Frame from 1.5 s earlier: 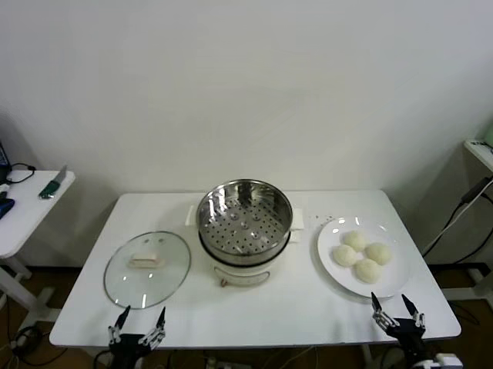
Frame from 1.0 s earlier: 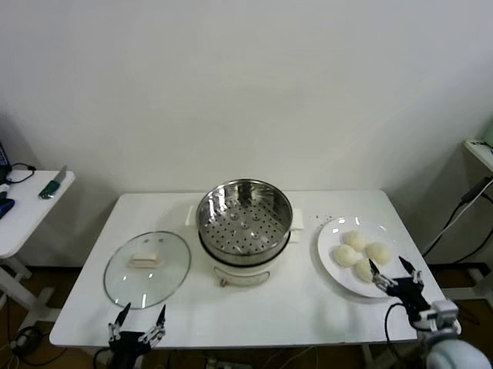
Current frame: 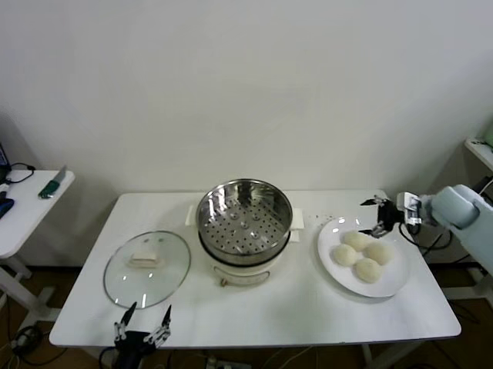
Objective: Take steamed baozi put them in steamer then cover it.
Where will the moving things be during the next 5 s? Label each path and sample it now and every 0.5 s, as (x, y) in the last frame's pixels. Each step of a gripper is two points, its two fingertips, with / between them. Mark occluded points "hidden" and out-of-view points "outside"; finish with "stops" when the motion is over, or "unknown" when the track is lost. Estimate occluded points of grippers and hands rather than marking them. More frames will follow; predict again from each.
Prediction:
white baozi: (354, 241) (354, 241) (354, 241) (355, 241) (355, 240) (350, 215) (319, 198) (274, 196) (251, 200) (247, 206) (247, 206)
robot's left gripper: (135, 301)/(169, 303) (134, 301)/(167, 303) (137, 301)/(170, 304) (138, 305)/(172, 308) (139, 305)/(172, 307) (138, 303)/(171, 306) (136, 300)/(169, 302) (132, 297)/(166, 299) (132, 295)/(166, 297) (133, 292)/(166, 294) (132, 291)/(165, 293)
robot's right gripper: (362, 208)/(362, 234) (365, 221)/(374, 245) (362, 229)/(371, 252) (356, 228)/(363, 251) (356, 231)/(361, 248) (353, 206)/(359, 223) (306, 166)/(320, 182) (255, 184)/(275, 194) (243, 196)/(262, 202) (241, 201)/(260, 207) (237, 194)/(262, 204)

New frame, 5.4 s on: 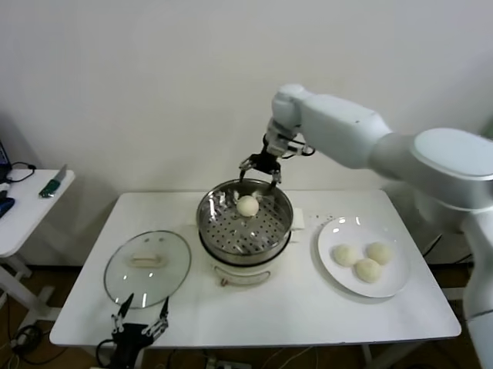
white baozi: (344, 255) (344, 255) (344, 255) (344, 255) (344, 255) (343, 254) (343, 248) (338, 228) (293, 200) (246, 192) (226, 211)
robot's left gripper: (132, 294)/(166, 296) (131, 292)/(165, 295) (130, 290)/(164, 292) (127, 293)/(161, 295) (126, 295)/(161, 296) (125, 296)/(160, 297) (125, 295)/(160, 297) (127, 293)/(161, 296) (127, 289)/(162, 291) stops
robot's right gripper: (248, 179)/(275, 191) (314, 173)/(334, 195) (350, 209)/(361, 234) (350, 231)/(359, 256) (348, 239)/(355, 263) (345, 244)/(351, 266) (344, 245)/(349, 263) (337, 218)/(344, 237) (295, 177)/(302, 197) (239, 185)/(246, 206) (225, 203)/(232, 222)

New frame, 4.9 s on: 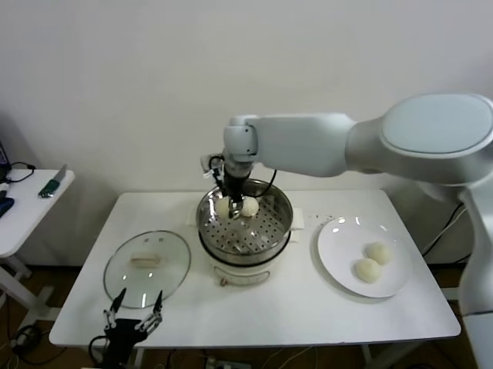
white baozi: (226, 208) (222, 223) stops
white baozi: (367, 270) (367, 270) (367, 270) (367, 270) (367, 270) (367, 270) (367, 270) (367, 270) (362, 261) (337, 217) (307, 210)
robot's right gripper: (227, 199)/(233, 219) (221, 213)/(228, 232) (222, 207)/(230, 232) (261, 194)/(270, 219) (331, 213)/(342, 238) (364, 240)/(376, 266) (369, 252)/(379, 278) (366, 258)/(375, 283) (364, 260)/(371, 279) (339, 212)/(352, 230) (279, 202)/(300, 214)

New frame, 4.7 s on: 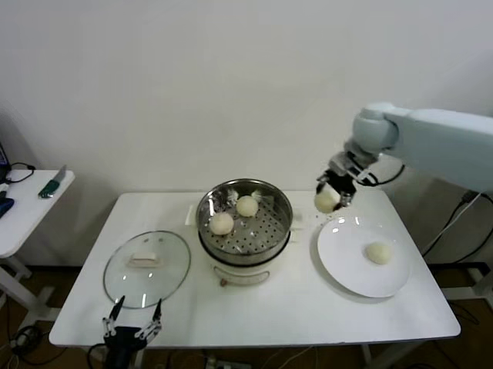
white baozi: (327, 200) (294, 217) (260, 234) (244, 242) stops
robot's right gripper: (316, 195)/(332, 212) (260, 215)/(283, 223) (242, 237)/(264, 241) (235, 244)/(257, 248) (232, 230)/(261, 237) (277, 190)/(303, 207) (351, 187)/(367, 210) (381, 219)/(394, 244) (383, 237)/(393, 261) (378, 241)/(387, 265) (379, 242)/(386, 260)

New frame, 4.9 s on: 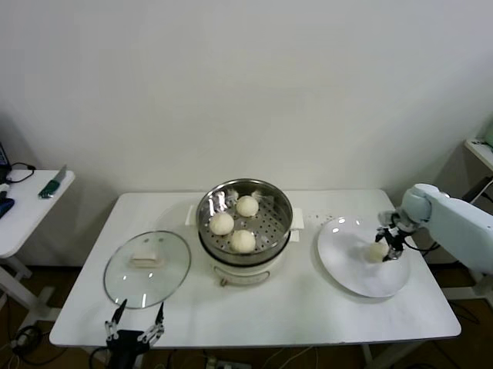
white baozi: (377, 252) (343, 230) (308, 207) (283, 199) (272, 213) (265, 222) stops
robot's left gripper: (126, 298)/(161, 301) (128, 295)/(164, 298) (129, 293)/(165, 296) (127, 294)/(163, 296) (126, 294)/(162, 296) (125, 294)/(161, 296) (124, 292)/(160, 294) (121, 284)/(157, 286) (120, 276)/(157, 280) (112, 266)/(150, 272) (109, 265)/(145, 274)
robot's right gripper: (379, 243)/(386, 262) (367, 211)/(375, 230) (317, 176)/(326, 196) (276, 195)/(285, 215) (266, 206)/(275, 225) (266, 212)/(275, 231) (263, 200)/(273, 225) (257, 162)/(253, 190) (310, 143)/(289, 164) (366, 175)/(338, 187) (388, 232)/(358, 237)

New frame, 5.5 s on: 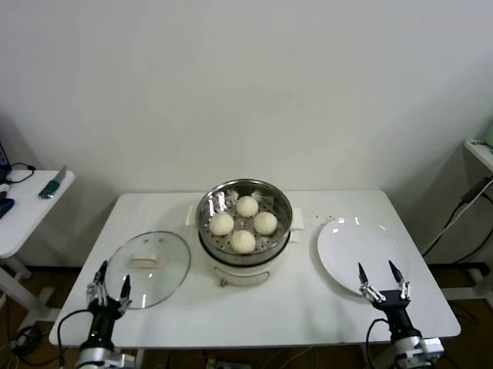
glass lid with white handle: (147, 270) (147, 270) (147, 270) (147, 270) (147, 270) (142, 265) (127, 246) (129, 220) (176, 209) (222, 209) (248, 212)
robot's left gripper: (106, 261)/(129, 274) (122, 262)/(134, 277) (132, 251)/(140, 266) (136, 242)/(143, 257) (138, 245)/(142, 253) (136, 249)/(136, 251) (113, 226)/(114, 228) (111, 195)/(112, 197) (163, 181)/(164, 183) (217, 182)/(218, 184) (239, 186)/(239, 188)
robot's right gripper: (390, 262)/(359, 263) (392, 275)/(360, 274) (397, 282)/(366, 280) (402, 285)/(369, 282) (402, 285)/(369, 282) (402, 283)/(370, 280) (401, 284)/(368, 282) (403, 284)/(369, 282) (405, 283)/(371, 281) (411, 283)/(377, 281) (417, 282)/(383, 279)

